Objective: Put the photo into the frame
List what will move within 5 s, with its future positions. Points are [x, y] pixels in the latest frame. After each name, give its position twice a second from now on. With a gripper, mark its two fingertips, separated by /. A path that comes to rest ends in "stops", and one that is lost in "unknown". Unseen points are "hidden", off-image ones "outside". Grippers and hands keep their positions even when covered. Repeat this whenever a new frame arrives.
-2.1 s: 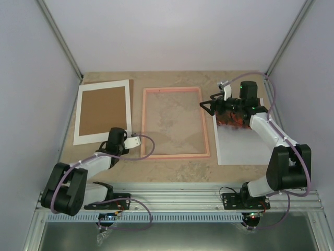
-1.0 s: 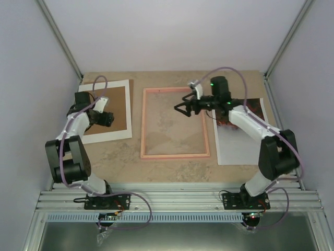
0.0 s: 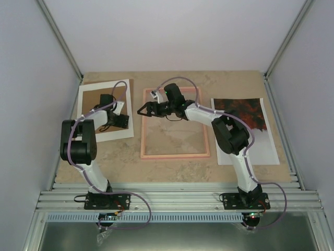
robot's left gripper: [113, 120]/[128, 123] [117, 120]/[133, 125] [103, 120]/[120, 126] [85, 134]/[103, 137] [81, 147]/[100, 146] [97, 134]/[114, 142] [120, 130]/[131, 145] [135, 124]/[143, 139] [127, 127]/[135, 141] [132, 129]/[135, 134] [133, 128]/[133, 128]
robot's right gripper: [138, 112]/[148, 113] [145, 110]/[155, 111] [156, 106]/[164, 103] [165, 107]/[172, 102] [165, 108]/[172, 103] [165, 108]/[172, 102] [168, 107]/[175, 101] [170, 105]/[178, 100] [173, 105]/[180, 100] [177, 101]/[184, 99] [177, 102]/[184, 99]

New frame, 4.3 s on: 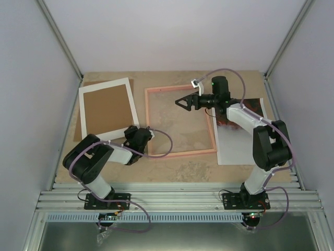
pink wooden picture frame: [180, 121] [180, 121] [180, 120] [180, 120] [180, 120] [180, 120] [181, 120] [182, 120] [180, 121] [184, 119] [188, 119]
robot's left gripper: [131, 127]/[136, 135] [133, 132]/[133, 132] [127, 117]/[132, 121] [117, 119]/[125, 120] [118, 124]/[124, 123] [119, 124]/[124, 123] [114, 124]/[119, 123] [116, 131]/[119, 130] stops
robot's right gripper: [176, 102]/[183, 99] [177, 102]/[184, 99] [170, 104]/[177, 102] [134, 114]/[142, 112] [128, 119]/[139, 121] [133, 119]/[146, 122] [132, 121]/[145, 122] [128, 121]/[140, 122] [126, 122]/[135, 125] [131, 119]/[145, 120] [132, 121]/[147, 120]

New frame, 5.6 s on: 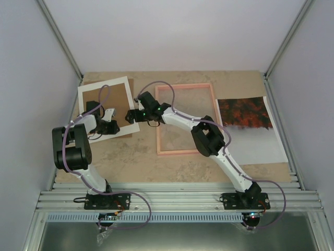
white mat border: [107, 109] [106, 108] [106, 108] [106, 108] [115, 107] [163, 103] [190, 107] [189, 114] [188, 116] stops
robot's left gripper: [116, 130]/[119, 130] [116, 130]/[119, 130] [116, 130]/[119, 130] [115, 130]/[121, 130] [99, 109]/[117, 110] [99, 110]/[117, 110] [99, 110]/[117, 109] [100, 110]/[117, 110] stops
robot's right gripper: [126, 119]/[140, 117] [127, 119]/[136, 121] [129, 124]/[135, 126] [130, 116]/[131, 116] [139, 113]/[140, 113] [188, 117]/[188, 117] [218, 122]/[218, 122] [216, 129]/[217, 129] [214, 133]/[215, 133] [213, 130]/[214, 130] [212, 132]/[215, 132]

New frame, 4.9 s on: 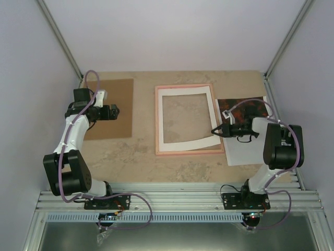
white mat border: [188, 119] [188, 119] [188, 119] [179, 119] [176, 119] stops
pink wooden picture frame: [188, 119] [188, 119] [188, 119] [179, 119] [176, 119] stops
robot's left gripper: [102, 111]/[119, 111] [102, 111]/[119, 110] [102, 111]/[119, 110] [102, 111]/[119, 110] [102, 110]/[119, 110] [101, 105]/[118, 105] [101, 104]/[118, 104] [103, 104]/[119, 104] [102, 101]/[119, 100] [101, 101]/[118, 100] [108, 99]/[125, 100]
robot's right gripper: [212, 132]/[214, 132] [213, 129]/[223, 128] [215, 124]/[224, 123] [206, 124]/[214, 124] [204, 118]/[213, 116] [214, 109]/[227, 104] [213, 111]/[224, 105] [217, 110]/[225, 104] [223, 108]/[225, 107] [222, 111]/[222, 110] [210, 106]/[216, 102]

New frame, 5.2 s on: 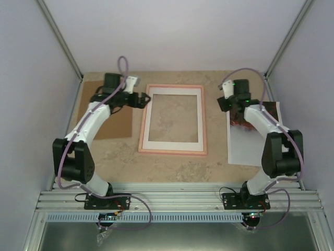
autumn forest photo print: [256, 133] [256, 133] [256, 133] [256, 133] [256, 133] [255, 129] [245, 115] [217, 105] [187, 98] [177, 100] [180, 83]
robot's left gripper: [135, 95]/[150, 99] [197, 99]/[211, 100] [214, 109]/[226, 106] [219, 115]/[231, 110] [227, 119]/[235, 114] [232, 124]/[234, 123] [228, 108]/[228, 108] [207, 82]/[207, 83] [174, 91]/[174, 91] [163, 90]/[163, 90] [162, 73]/[162, 73]
robot's right gripper: [219, 101]/[230, 96] [255, 114]/[264, 112] [254, 121]/[262, 120] [247, 116]/[252, 115] [246, 115]/[251, 114] [245, 115]/[251, 114] [246, 101]/[257, 97] [254, 84]/[273, 73] [268, 80]/[285, 71] [252, 90]/[263, 80] [248, 96]/[258, 86]

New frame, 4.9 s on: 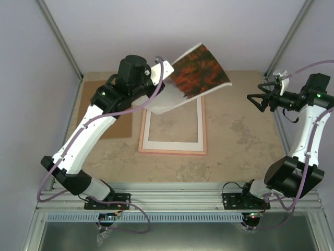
autumn forest photo print: [181, 84] [179, 79] [187, 78] [194, 84] [225, 77] [246, 93] [222, 106] [196, 112] [192, 112] stops
robot's left gripper: [162, 75]/[162, 75] [163, 72]/[163, 72] [164, 77]/[164, 77] [161, 78]/[161, 78] [145, 79]/[161, 83] [145, 83]/[162, 86] [143, 93]/[160, 95] [143, 109]/[157, 108] [161, 113]/[171, 114] [171, 110]/[182, 113] [169, 111]/[172, 112]
robot's right gripper: [248, 96]/[259, 86] [233, 103]/[238, 96] [220, 96]/[224, 89] [221, 90]/[221, 89] [249, 82]/[250, 82] [263, 91]/[264, 91] [208, 103]/[208, 103] [180, 102]/[180, 102] [174, 101]/[175, 102] [172, 103]/[173, 104] [171, 100]/[175, 104]

